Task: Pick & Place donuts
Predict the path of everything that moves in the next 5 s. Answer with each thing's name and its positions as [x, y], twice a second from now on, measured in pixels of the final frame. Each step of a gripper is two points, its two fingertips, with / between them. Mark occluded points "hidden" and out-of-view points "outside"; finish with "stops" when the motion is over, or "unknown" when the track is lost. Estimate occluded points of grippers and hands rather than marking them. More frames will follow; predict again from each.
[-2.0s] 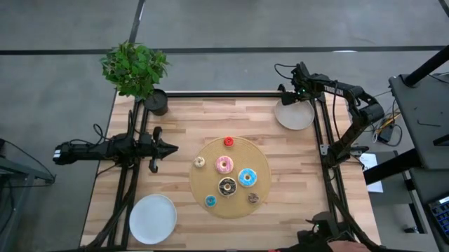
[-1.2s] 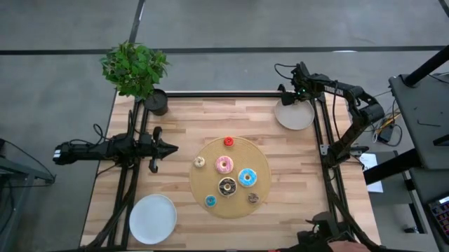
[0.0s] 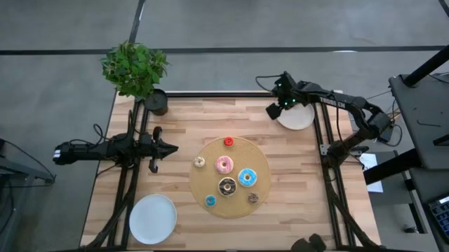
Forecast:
robot's right gripper: [271, 110]/[278, 105] [263, 121]/[267, 113] [256, 136]/[258, 126] [253, 153]/[254, 142] [254, 163]/[253, 151] [255, 176]/[254, 165] [262, 194]/[257, 182] [260, 204]/[254, 192] [256, 207]/[250, 194] [257, 207]/[251, 195] [259, 205]/[253, 193]

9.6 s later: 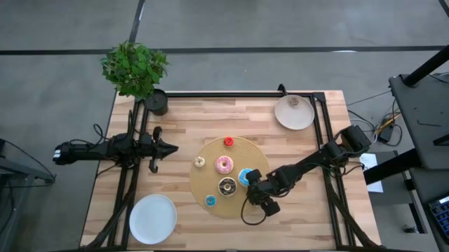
robot's right gripper: [255, 203]/[250, 192] [255, 202]/[251, 194] [255, 202]/[251, 193] [249, 197]/[245, 187] [250, 171]/[248, 162] [249, 144]/[250, 135] [255, 123]/[258, 116] [263, 115]/[267, 109] [271, 116]/[276, 111] [277, 112]/[282, 108] [283, 107]/[289, 103]

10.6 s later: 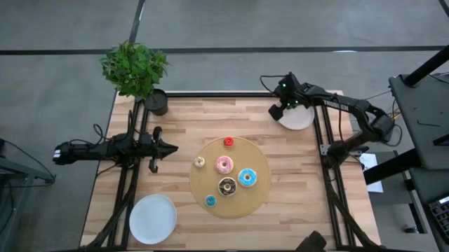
robot's right gripper: [271, 109]/[279, 101] [263, 122]/[269, 112] [258, 141]/[261, 129] [255, 158]/[255, 144] [248, 164]/[248, 150] [245, 173]/[245, 158] [249, 179]/[249, 165] [249, 177]/[250, 163] stops

